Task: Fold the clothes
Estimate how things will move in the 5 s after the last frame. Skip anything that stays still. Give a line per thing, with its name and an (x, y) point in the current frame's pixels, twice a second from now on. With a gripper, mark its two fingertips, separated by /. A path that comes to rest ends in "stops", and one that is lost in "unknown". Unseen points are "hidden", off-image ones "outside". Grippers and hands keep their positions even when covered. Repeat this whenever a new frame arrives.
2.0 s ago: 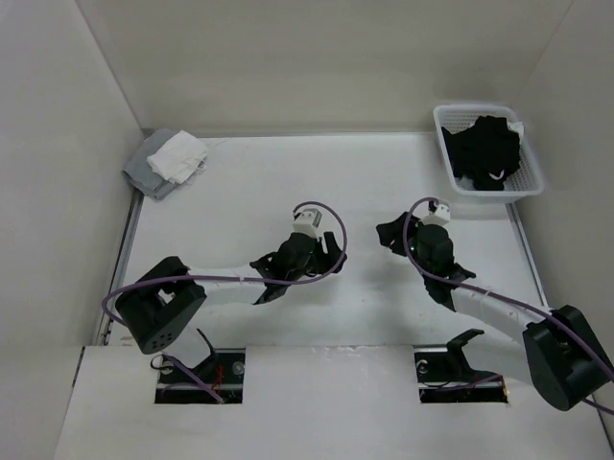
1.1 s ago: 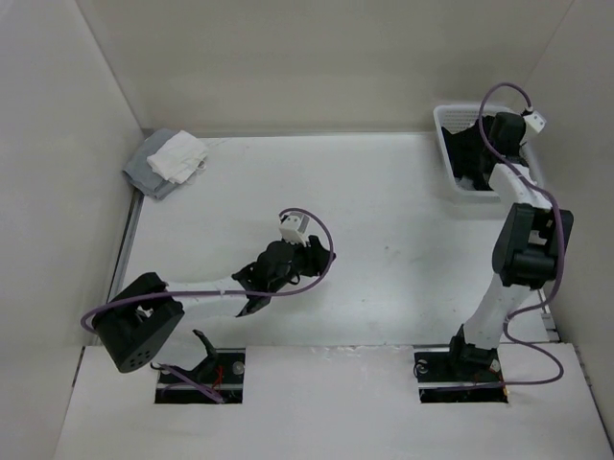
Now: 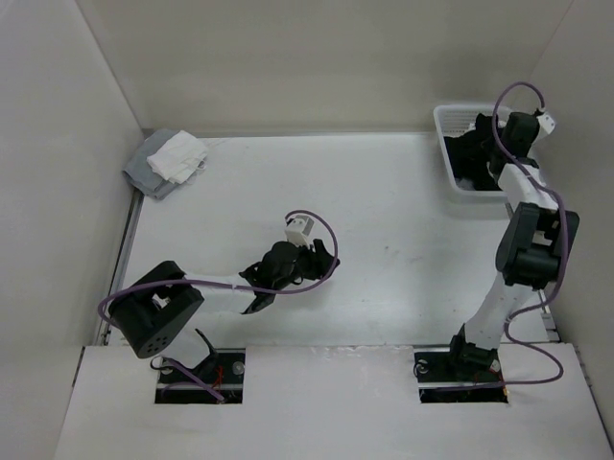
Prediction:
black tank top: (483, 149) (469, 120) (322, 231) (315, 239) (315, 240) (314, 239) (309, 227) (300, 202) (293, 163) (277, 173) (279, 184)
robot's left gripper: (325, 257)/(339, 260) (313, 247)/(326, 248) (257, 220)/(270, 216) (256, 246)/(266, 241) (268, 249)/(286, 245) (276, 244)/(281, 243) (274, 233)/(277, 232) (260, 173)/(263, 173) (244, 114)/(246, 113) (235, 52)/(237, 51) (192, 162)/(199, 154)
robot's right gripper: (492, 141)/(492, 141) (481, 86)/(481, 86) (357, 191)/(370, 194) (353, 255)/(358, 256) (325, 282)/(337, 282) (311, 272)/(324, 272) (314, 259)/(314, 259) (374, 163)/(374, 163) (360, 92)/(360, 92) (333, 130)/(333, 130) (295, 222)/(300, 221)

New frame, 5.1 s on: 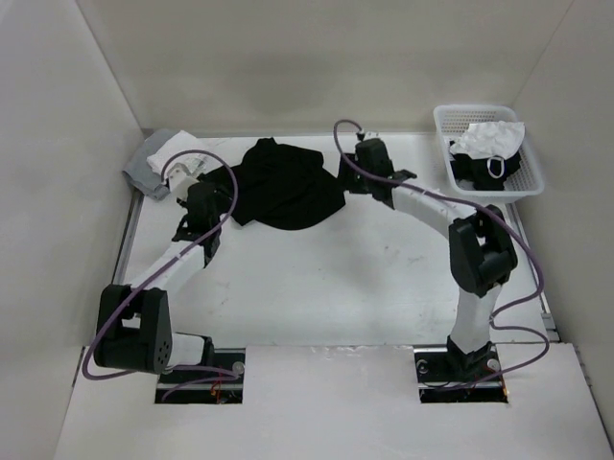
black tank top: (280, 186) (280, 186) (280, 186) (282, 192) (286, 209) (290, 226) (290, 228) (290, 229) (286, 238) (276, 257) (293, 226)
robot's left gripper: (212, 196)/(222, 186) (224, 218)/(237, 206) (240, 204)/(242, 202) (239, 192)/(241, 190) (235, 213)/(237, 211) (235, 222)/(237, 220) (216, 242)/(228, 229) (213, 227)/(224, 213) (227, 195)/(229, 193) (192, 190)/(194, 189) (229, 196)/(231, 194)
robot's right gripper: (335, 184)/(351, 185) (335, 181)/(348, 183) (336, 200)/(348, 201) (351, 230)/(351, 230) (346, 273)/(360, 272) (312, 208)/(326, 208) (313, 204)/(328, 204) (312, 203)/(322, 203) (325, 214)/(325, 214) (357, 208)/(357, 208) (351, 185)/(351, 185)

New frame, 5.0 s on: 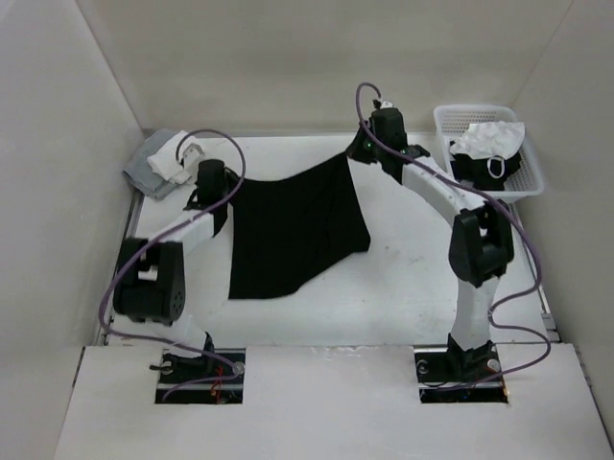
black tank top: (294, 225) (293, 211) (292, 196) (292, 190) (300, 201) (308, 218) (310, 232) (309, 246) (307, 244) (313, 229) (313, 228)
robot's left gripper: (233, 176)/(234, 174) (232, 198)/(240, 190) (225, 247)/(235, 238) (240, 248)/(243, 245) (231, 227)/(233, 225) (223, 224)/(225, 222) (224, 225)/(225, 223) (220, 222)/(222, 220) (226, 224)/(228, 222) (233, 236)/(235, 234) (238, 238)/(240, 237)
robot's right gripper: (347, 150)/(347, 150) (356, 173)/(365, 176) (357, 195)/(364, 198) (360, 198)/(361, 198) (362, 212)/(362, 212) (362, 226)/(362, 226) (354, 241)/(354, 241) (361, 270)/(374, 274) (359, 243)/(359, 243) (373, 233)/(377, 234) (366, 290)/(375, 292)

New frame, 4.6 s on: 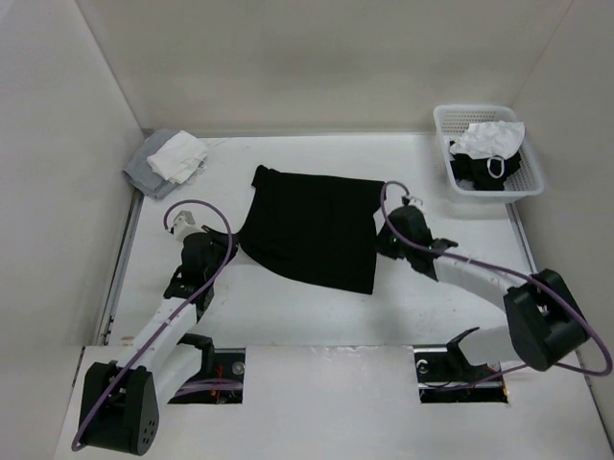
black tank top: (313, 228) (313, 228) (315, 227) (318, 220) (312, 206) (304, 182) (308, 78) (304, 149) (292, 223) (291, 236) (290, 203)
robot's left gripper: (234, 236)/(236, 234) (238, 238)/(240, 237) (239, 239)/(240, 238) (206, 178)/(207, 178) (128, 120)/(130, 118) (185, 79)/(187, 77) (150, 29)/(152, 27) (205, 189)/(207, 188) (204, 255)/(206, 253) (201, 222)/(202, 220) (201, 152)/(202, 150)
robot's right gripper: (372, 243)/(375, 244) (366, 289)/(375, 291) (370, 287)/(370, 287) (441, 206)/(441, 206) (477, 117)/(477, 117) (407, 44)/(407, 44) (445, 11)/(445, 11) (404, 197)/(404, 197) (380, 294)/(380, 294) (383, 220)/(383, 220) (361, 135)/(361, 135)

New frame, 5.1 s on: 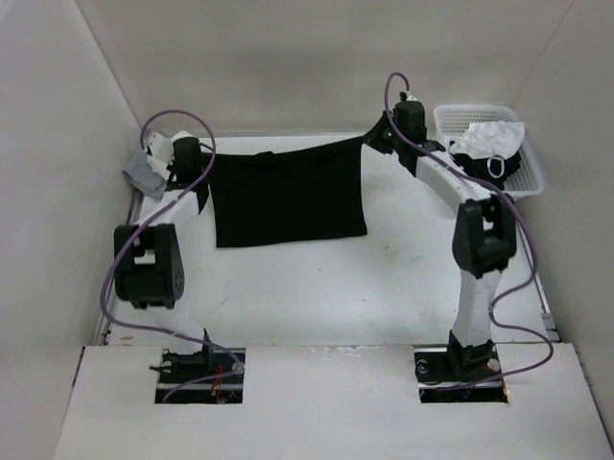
black tank top: (289, 195) (289, 194) (290, 194) (290, 194) (290, 194) (289, 194) (288, 195) (288, 205) (295, 256) (295, 294) (303, 262)
robot's left gripper: (200, 155)/(201, 153) (213, 169)/(220, 161) (213, 234)/(219, 225) (215, 238)/(221, 227) (220, 238)/(222, 234) (217, 235)/(218, 233) (215, 234)/(217, 232) (218, 229)/(220, 227) (177, 209)/(179, 208) (212, 220)/(213, 219) (229, 194)/(230, 192)
robot's right gripper: (363, 138)/(363, 138) (361, 167)/(366, 169) (364, 212)/(371, 216) (362, 215)/(369, 220) (364, 220)/(370, 224) (365, 223)/(365, 223) (360, 223)/(365, 226) (366, 226)/(366, 226) (424, 232)/(424, 232) (392, 214)/(392, 214) (381, 174)/(381, 174)

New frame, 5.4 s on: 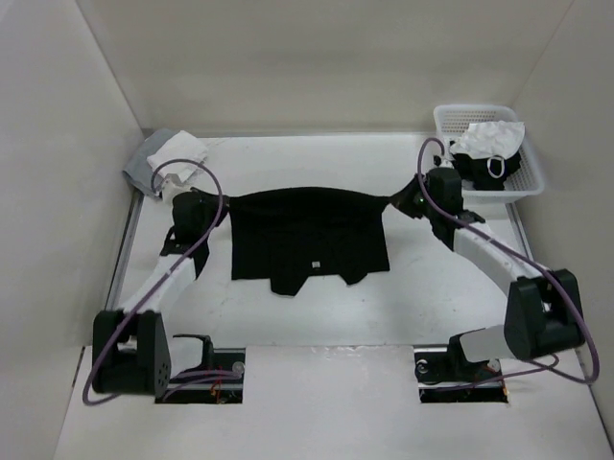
black tank top: (309, 237) (310, 250) (311, 258) (312, 261) (312, 261) (318, 261) (333, 261) (323, 263) (316, 265) stops
robot's left gripper: (225, 198)/(226, 196) (221, 244)/(222, 243) (216, 276)/(221, 270) (270, 269)/(278, 265) (234, 263)/(241, 257) (248, 259)/(254, 254) (262, 256)/(269, 252) (254, 247)/(260, 243) (255, 248)/(261, 244) (285, 246)/(291, 244) (250, 246)/(266, 240)
robot's right gripper: (389, 198)/(389, 198) (402, 246)/(402, 246) (398, 262)/(406, 268) (380, 247)/(391, 255) (371, 250)/(375, 254) (384, 257)/(384, 257) (381, 233)/(381, 233) (318, 244)/(318, 244) (277, 258)/(306, 259) (366, 246)/(366, 246) (392, 236)/(392, 236)

